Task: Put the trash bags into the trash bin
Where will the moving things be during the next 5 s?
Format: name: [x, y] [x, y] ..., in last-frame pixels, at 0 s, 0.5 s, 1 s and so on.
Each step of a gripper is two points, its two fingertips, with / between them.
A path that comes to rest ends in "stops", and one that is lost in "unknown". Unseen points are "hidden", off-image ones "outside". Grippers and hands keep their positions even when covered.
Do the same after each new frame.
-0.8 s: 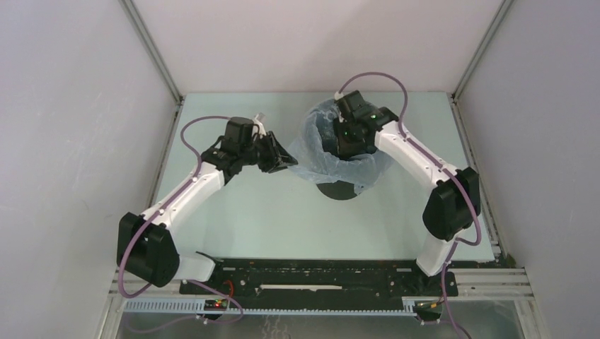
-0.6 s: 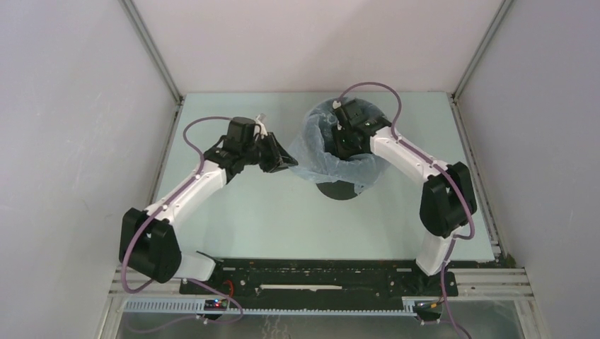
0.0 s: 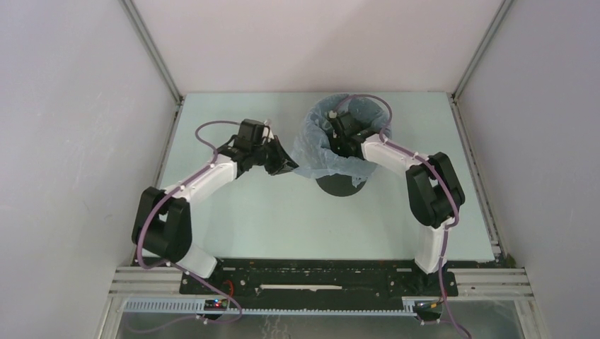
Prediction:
robot's right gripper: [331, 164]/[342, 162] [332, 149]/[349, 147] [335, 167]/[338, 167] [331, 169]/[337, 169] [328, 158]/[341, 158] [351, 138]/[362, 138] [338, 142]/[348, 141] [328, 164]/[338, 164] [324, 160]/[336, 159] [325, 154]/[335, 153] [325, 173]/[333, 172]

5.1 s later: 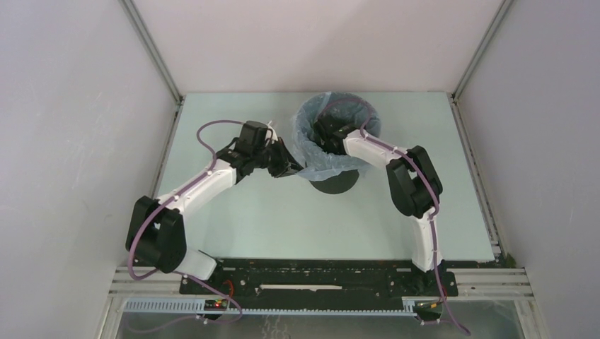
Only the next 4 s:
translucent blue trash bag: [336, 136] [336, 136] [335, 136] [333, 136] [333, 136] [313, 140] [253, 169] [229, 180] [226, 182]
black round trash bin: [336, 142] [336, 142] [336, 142] [336, 142] [336, 142] [315, 145] [256, 170] [232, 180] [230, 181]
robot's left gripper: [303, 170]/[303, 170] [303, 171]/[303, 171] [290, 173]/[301, 168] [257, 170]/[277, 163] [232, 161]/[253, 155] [217, 151]/[235, 144] [218, 153]/[235, 144] [205, 143]/[218, 138] [122, 111]/[145, 108]
robot's right gripper: [325, 174]/[334, 172] [321, 145]/[340, 142] [351, 122]/[375, 122] [405, 138]/[421, 153] [382, 146]/[387, 165] [350, 140]/[353, 160] [286, 152]/[294, 171] [305, 136]/[319, 153] [401, 128]/[425, 124]

